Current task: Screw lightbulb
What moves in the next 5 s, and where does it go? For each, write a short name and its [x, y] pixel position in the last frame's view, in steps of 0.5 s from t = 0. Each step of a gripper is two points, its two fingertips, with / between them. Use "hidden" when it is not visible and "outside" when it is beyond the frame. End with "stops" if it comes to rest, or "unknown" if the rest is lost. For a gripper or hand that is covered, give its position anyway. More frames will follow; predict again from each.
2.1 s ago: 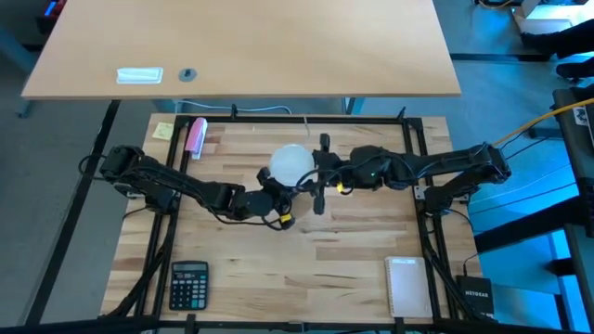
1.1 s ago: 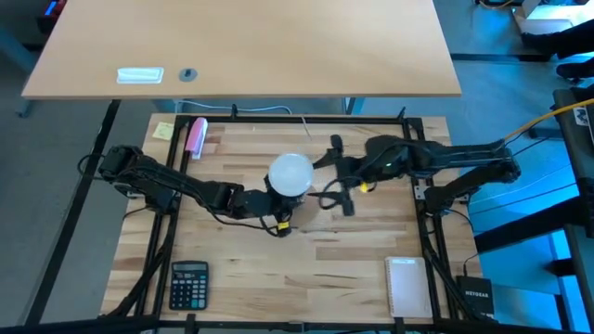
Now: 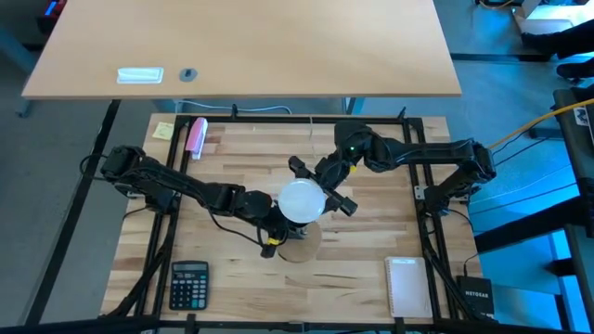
white light bulb: [302, 201] [297, 200] [288, 185] [284, 167] [283, 171] [286, 174] [287, 191] [286, 208] [288, 207] [291, 205] [288, 190]
lamp socket with round wooden base: [300, 238] [299, 236] [296, 209] [293, 194] [293, 196] [294, 199] [298, 219] [302, 240] [301, 240] [301, 241] [297, 223]
robot's left gripper: [304, 237]/[303, 239] [304, 234]/[303, 236] [302, 203]/[302, 204] [299, 191]/[299, 192] [299, 190]/[300, 192] [300, 193]/[301, 194] [305, 211]/[305, 213] [306, 241]/[306, 243] [306, 241]/[305, 243] [304, 242]/[304, 244] [304, 219]/[304, 221]
robot's right gripper: [306, 220]/[288, 206] [296, 215]/[286, 205] [283, 195]/[280, 183] [278, 178]/[280, 167] [276, 189]/[277, 174] [285, 193]/[285, 175] [315, 206]/[308, 182] [305, 222]/[289, 202] [301, 225]/[281, 208] [299, 224]/[286, 213] [285, 199]/[281, 188]

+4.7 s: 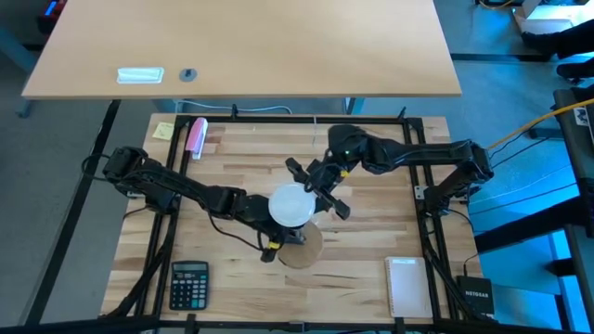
white light bulb: [291, 205] [285, 180] [288, 168] [287, 175] [290, 187] [297, 203] [300, 207] [298, 204] [292, 183] [292, 171] [292, 178]
lamp socket with round wooden base: [301, 241] [295, 210] [293, 197] [293, 199] [295, 209] [300, 235] [300, 241] [300, 237] [298, 212] [296, 199] [296, 203]
robot's left gripper: [304, 241]/[304, 243] [300, 206]/[301, 207] [295, 189]/[295, 190] [293, 189]/[294, 190] [297, 201]/[298, 202] [305, 239]/[305, 241] [304, 242]/[303, 244] [303, 240]/[303, 242] [303, 206]/[303, 207] [297, 191]/[297, 192] [296, 193]/[297, 195]
robot's right gripper: [295, 219]/[286, 210] [282, 189]/[280, 177] [281, 173]/[284, 162] [279, 187]/[281, 168] [306, 199]/[302, 174] [310, 212]/[296, 190] [305, 227]/[287, 209] [297, 220]/[289, 210] [287, 191]/[286, 179] [285, 175]/[288, 164] [284, 195]/[284, 175]

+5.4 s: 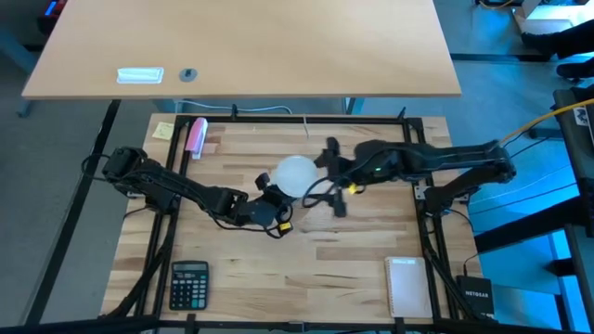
white light bulb: [296, 177] [312, 187] [317, 198] [313, 193] [308, 188] [307, 187] [307, 187] [308, 191] stops
lamp socket with round wooden base: [298, 202] [304, 209] [307, 215] [306, 216] [305, 216] stops
robot's left gripper: [296, 196]/[296, 197] [306, 205]/[306, 206] [310, 213]/[311, 214] [307, 211]/[310, 218] [287, 214]/[290, 227] [285, 216]/[287, 229] [279, 213]/[282, 227] [281, 212]/[284, 225] [296, 196]/[296, 209] [306, 194]/[301, 206] [314, 199]/[308, 211]
robot's right gripper: [302, 195]/[301, 170] [334, 203]/[332, 182] [334, 211]/[333, 191] [334, 210]/[333, 191] [334, 214]/[333, 195] [322, 220]/[321, 202] [306, 223]/[305, 208] [301, 216]/[301, 213] stops

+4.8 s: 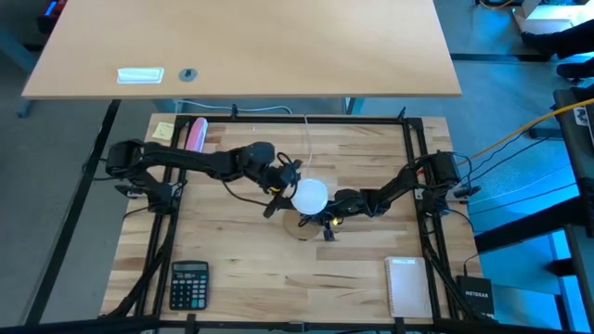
white light bulb: [309, 197] [313, 193] [314, 185] [298, 177] [301, 179] [303, 181] [304, 182] [305, 182] [307, 184] [304, 184] [310, 183]
robot's left gripper: [312, 199]/[306, 210] [315, 198]/[312, 206] [312, 185]/[315, 193] [299, 176]/[305, 184] [298, 178]/[307, 193] [292, 189]/[296, 205] [295, 174]/[292, 187] [304, 176]/[298, 187] [308, 184]/[300, 194] [312, 185]/[302, 198] [313, 188]/[309, 195]
robot's right gripper: [301, 219]/[301, 217] [301, 218]/[301, 216] [301, 209]/[302, 207] stops

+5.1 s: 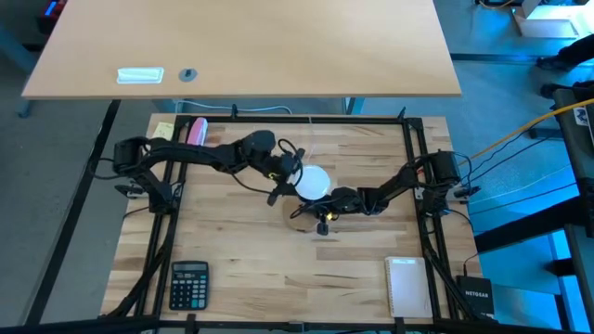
robot's left gripper: [315, 188]/[311, 195] [316, 179]/[319, 187] [303, 172]/[310, 180] [303, 175]/[312, 190] [285, 186]/[290, 202] [294, 174]/[290, 188] [299, 170]/[294, 183] [308, 173]/[301, 186] [312, 179]/[304, 192] [317, 183]/[314, 190] [307, 168]/[312, 175]

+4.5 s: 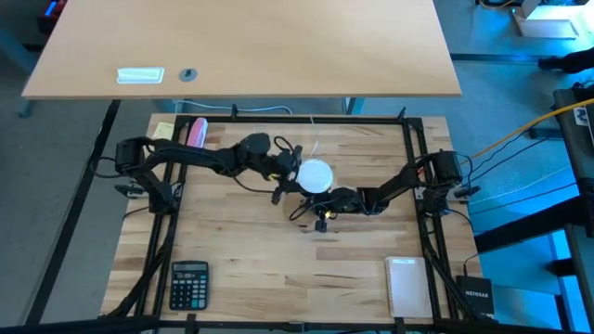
robot's left gripper: [317, 183]/[314, 190] [307, 168]/[312, 175] [304, 168]/[313, 179] [301, 175]/[309, 190] [288, 182]/[291, 199] [290, 158]/[292, 172] [288, 150]/[292, 163] [287, 148]/[292, 162] [286, 148]/[293, 168] [290, 157]/[293, 178] [300, 162]/[293, 181]

